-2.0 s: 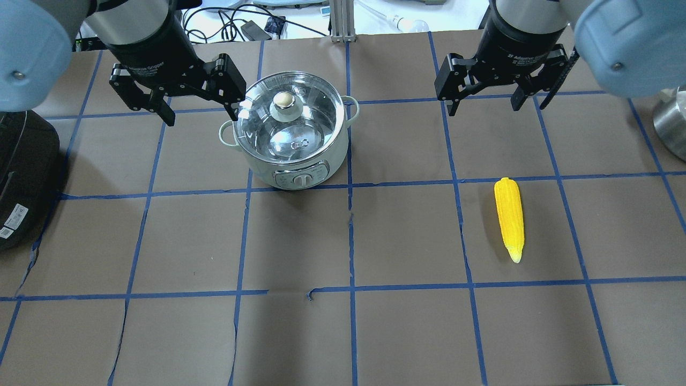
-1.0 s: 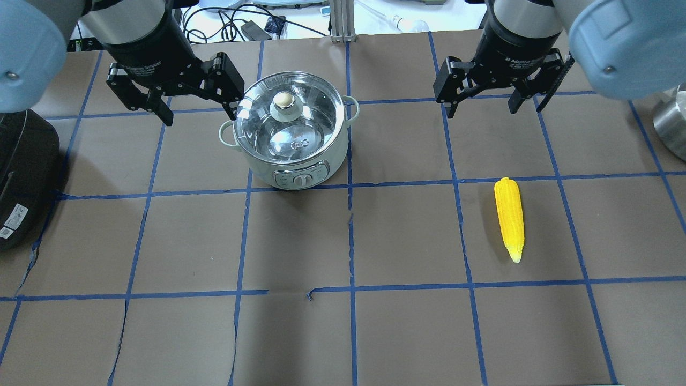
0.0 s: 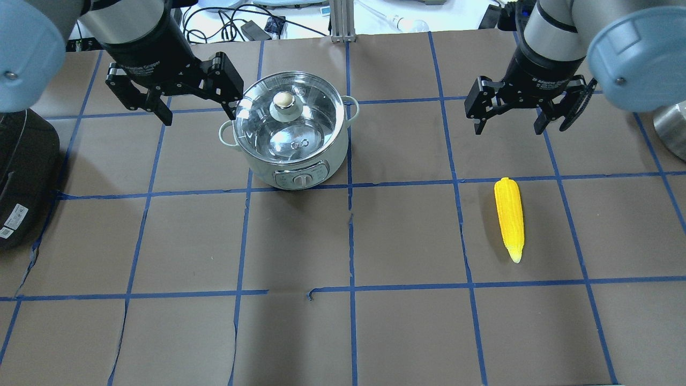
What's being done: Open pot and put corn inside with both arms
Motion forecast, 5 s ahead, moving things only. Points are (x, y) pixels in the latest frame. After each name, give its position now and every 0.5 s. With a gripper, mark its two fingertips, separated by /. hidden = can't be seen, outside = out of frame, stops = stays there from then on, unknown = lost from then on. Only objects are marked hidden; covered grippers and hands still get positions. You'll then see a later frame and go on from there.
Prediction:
yellow corn cob: (510, 219) (510, 219) (510, 219) (510, 219) (510, 219) (508, 219) (509, 215) (513, 200) (509, 165) (458, 133) (379, 119)
glass pot lid with knob: (288, 116) (288, 116) (288, 116) (288, 116) (288, 116) (288, 116) (289, 116) (287, 114) (270, 107) (190, 117) (144, 146)
robot's left gripper: (173, 121)/(232, 115) (174, 121)/(232, 115) (172, 122)/(230, 115) (185, 113)/(237, 104) (240, 94)/(283, 84) (261, 92)/(302, 86) (266, 101)/(304, 96) (276, 100)/(298, 98) (257, 87)/(280, 84) (172, 99)/(194, 97) (131, 131)/(149, 134)
robot's right gripper: (480, 131)/(535, 131) (498, 152)/(546, 155) (495, 185)/(537, 185) (488, 199)/(527, 203) (488, 204)/(524, 207) (492, 208)/(515, 210) (496, 204)/(513, 207) (500, 189)/(520, 191) (492, 149)/(514, 150) (447, 119)/(471, 120) (360, 96)/(384, 98)

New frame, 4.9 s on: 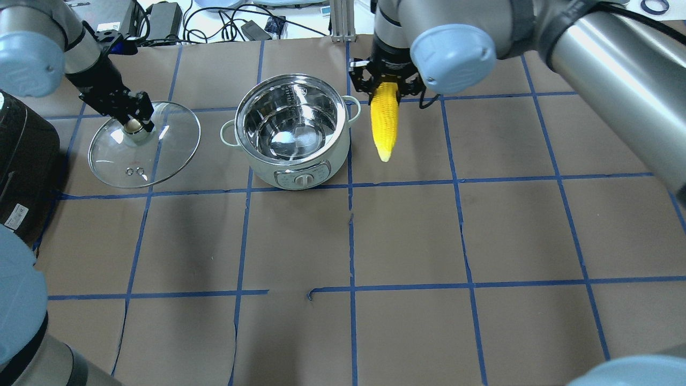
yellow corn cob: (384, 119) (338, 117) (293, 114) (289, 123) (295, 129) stops
glass pot lid with knob: (144, 144) (149, 164) (154, 184) stops
robot's left gripper: (132, 127)/(151, 129) (136, 166)/(153, 169) (136, 171)/(160, 175) (123, 148)/(157, 155) (125, 115)/(167, 117) (157, 109)/(209, 107) (179, 112)/(235, 112) stops
robot's right gripper: (370, 100)/(394, 102) (300, 83)/(323, 85) (276, 93)/(299, 98) (270, 98)/(303, 105) (271, 94)/(313, 100) (350, 88)/(396, 87) (424, 117)/(477, 112) (438, 121)/(491, 110) (443, 105)/(497, 94) (453, 101)/(507, 92) (455, 100)/(510, 91)

